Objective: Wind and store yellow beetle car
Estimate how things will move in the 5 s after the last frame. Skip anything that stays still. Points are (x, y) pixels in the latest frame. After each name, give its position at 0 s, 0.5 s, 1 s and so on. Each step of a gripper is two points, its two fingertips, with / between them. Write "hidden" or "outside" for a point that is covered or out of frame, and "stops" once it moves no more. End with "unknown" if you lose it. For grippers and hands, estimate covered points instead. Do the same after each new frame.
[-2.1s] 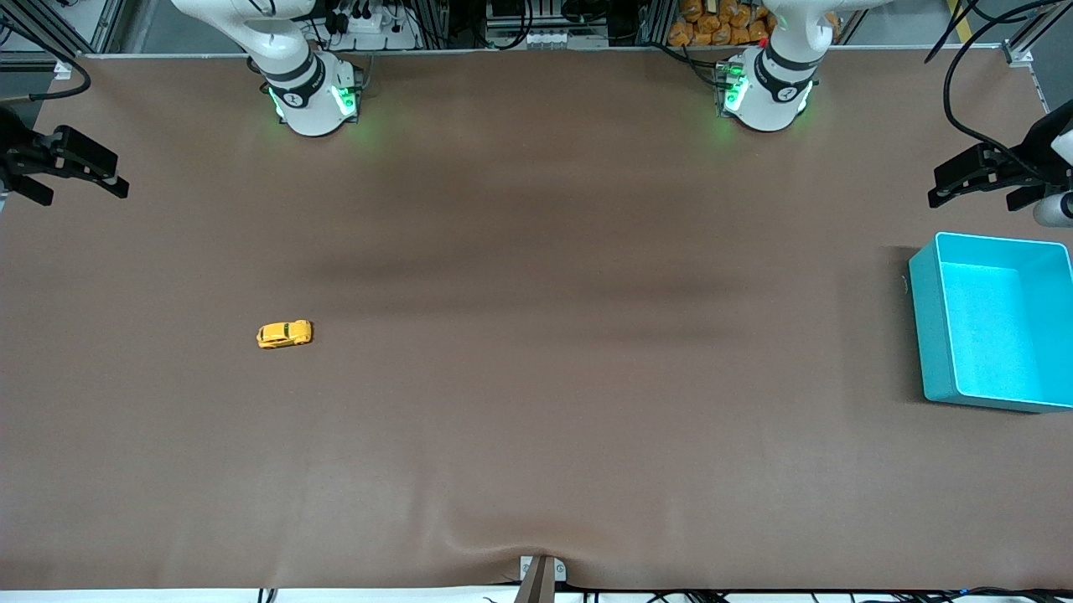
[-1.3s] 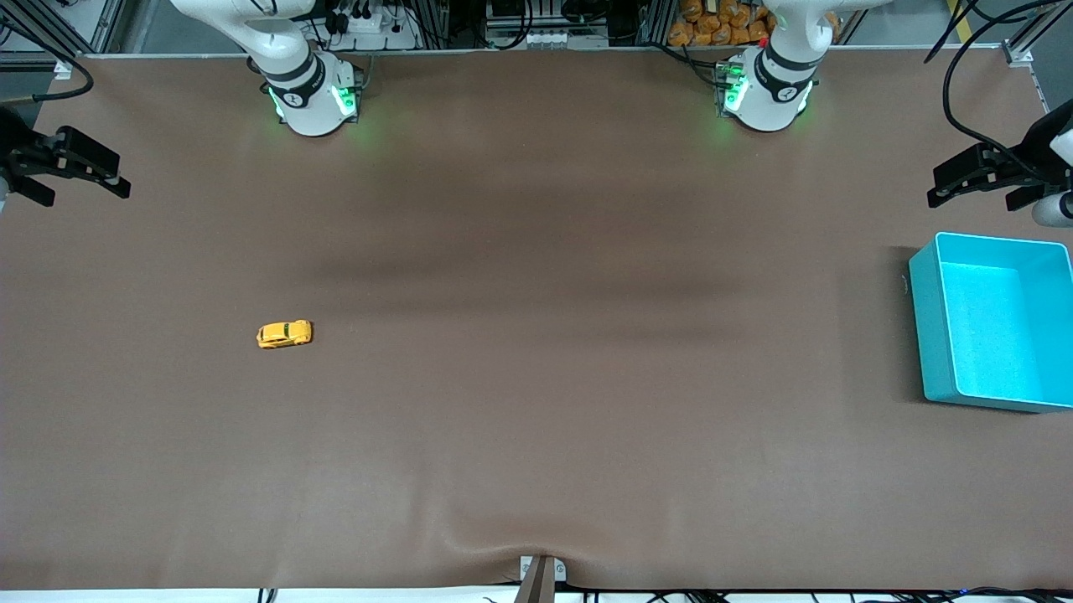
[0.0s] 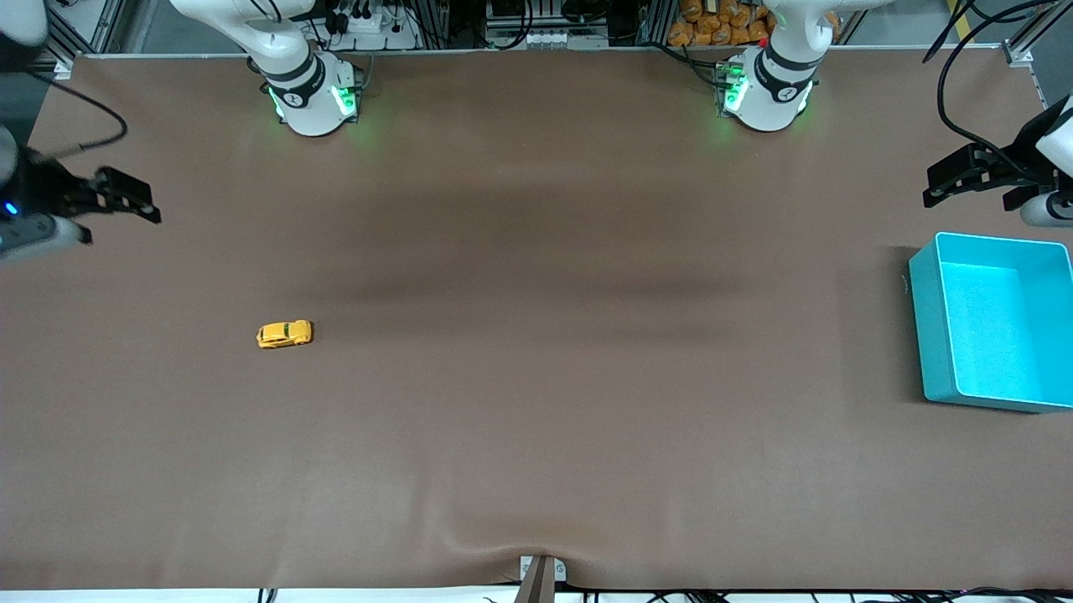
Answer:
robot's right gripper: (93, 236)/(156, 216) (150, 290)/(196, 253) (188, 322)/(218, 277) (227, 351)/(246, 304) (252, 354)/(262, 310) (263, 351)/(270, 312) (270, 352)/(275, 315) (276, 350)/(280, 315) stops

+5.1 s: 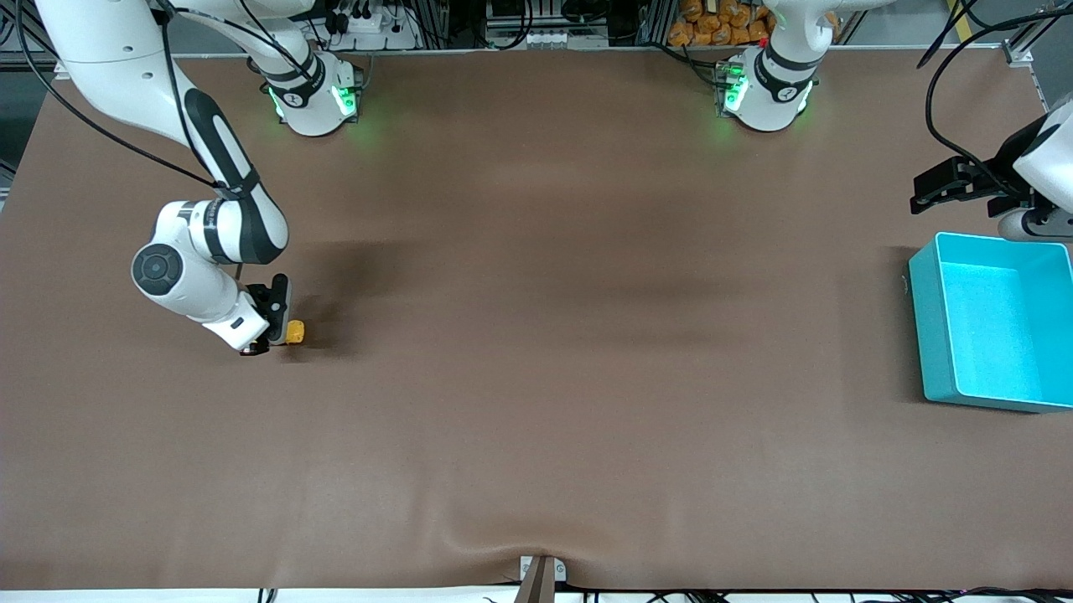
yellow beetle toy car: (277, 335) (263, 335) (246, 335) (228, 337) (210, 337) (200, 337) (191, 337) (182, 337) (262, 334) (483, 319) (639, 301)
robot's right gripper: (273, 341)/(276, 322) (257, 342)/(260, 323) (241, 342)/(243, 323) (221, 343)/(224, 324) (204, 343)/(208, 324) (192, 343)/(196, 324) (179, 343)/(183, 324) (175, 343)/(179, 324) (166, 353)/(174, 313) (148, 356)/(157, 314) (126, 357)/(136, 311)

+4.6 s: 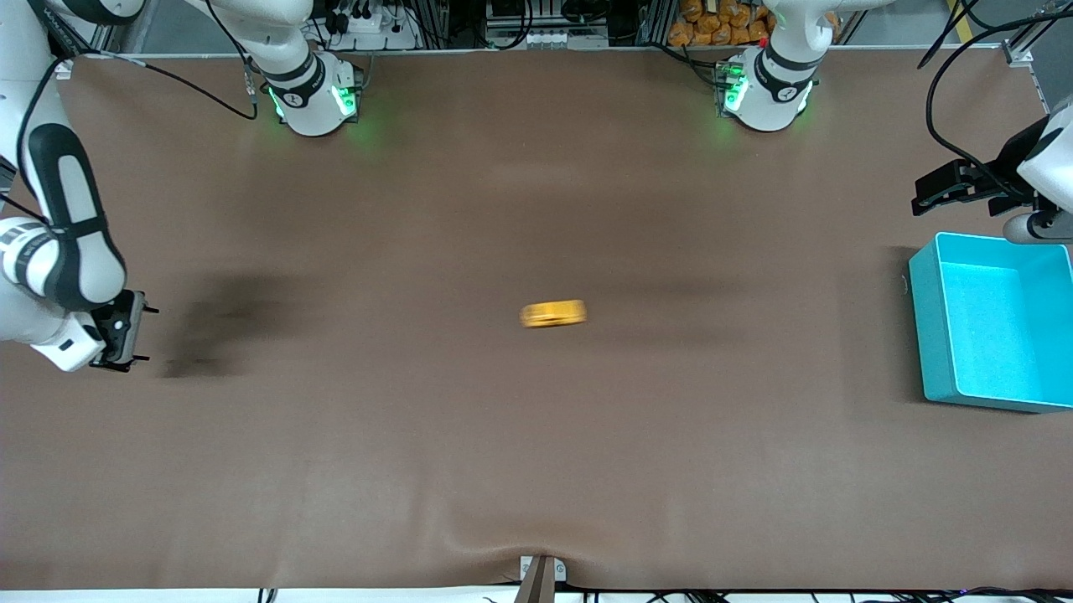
yellow beetle toy car: (553, 313) (671, 296) (788, 278) (882, 265) stops
robot's left gripper: (919, 209)/(989, 209) (918, 210)/(988, 209) (916, 210)/(985, 209) (888, 228)/(945, 206) (892, 276)/(926, 240) (888, 282)/(908, 244) (898, 283)/(905, 243) (888, 288)/(889, 248) (891, 283)/(893, 244) (888, 281)/(889, 243) (888, 275)/(888, 256)
robot's right gripper: (144, 356)/(153, 313) (123, 358)/(133, 312) (113, 360)/(125, 313) (98, 372)/(118, 323) (60, 369)/(104, 324) (23, 338)/(88, 312) (19, 294)/(84, 282) (47, 275)/(106, 265) (40, 254)/(102, 242) (51, 252)/(111, 238) (53, 249)/(113, 235)

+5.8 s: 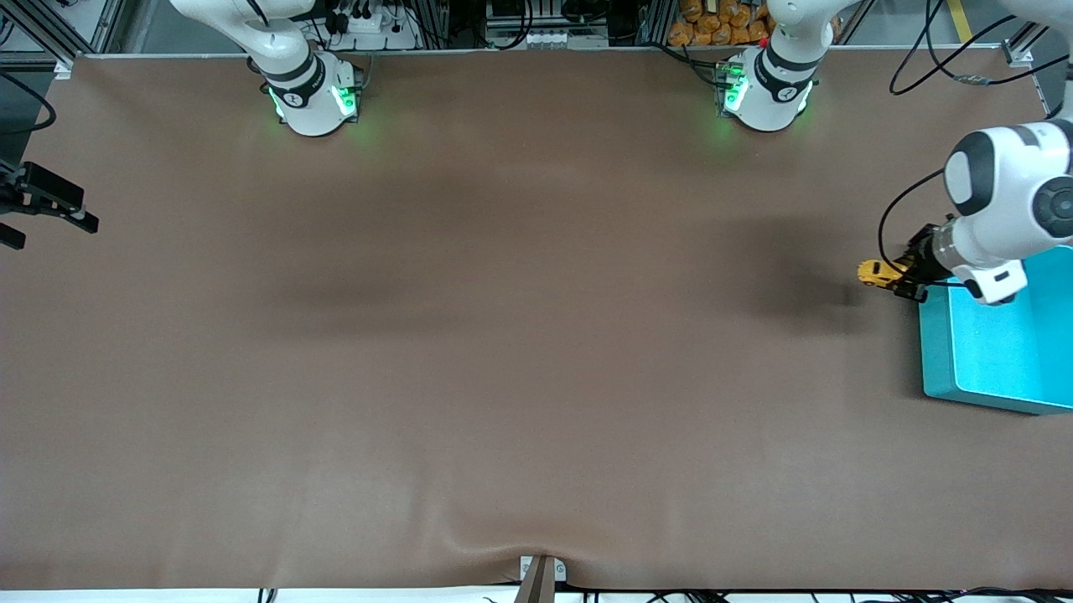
yellow beetle toy car: (885, 275) (946, 278) (1004, 278) (1013, 301) (996, 319) (984, 323) stops
robot's left gripper: (892, 287)/(897, 267) (939, 285)/(958, 272) (1004, 280)/(1029, 273) (1004, 305)/(1029, 303) (985, 319)/(1010, 319) (973, 324)/(1008, 325) (990, 333)/(1045, 332) (1015, 333)/outside (1012, 267)/outside (968, 220)/(1050, 223) (915, 206)/(994, 212)
robot's right gripper: (27, 242)/(94, 227) (59, 226)/(127, 209) (50, 205)/(119, 192) (43, 205)/(111, 195) stops

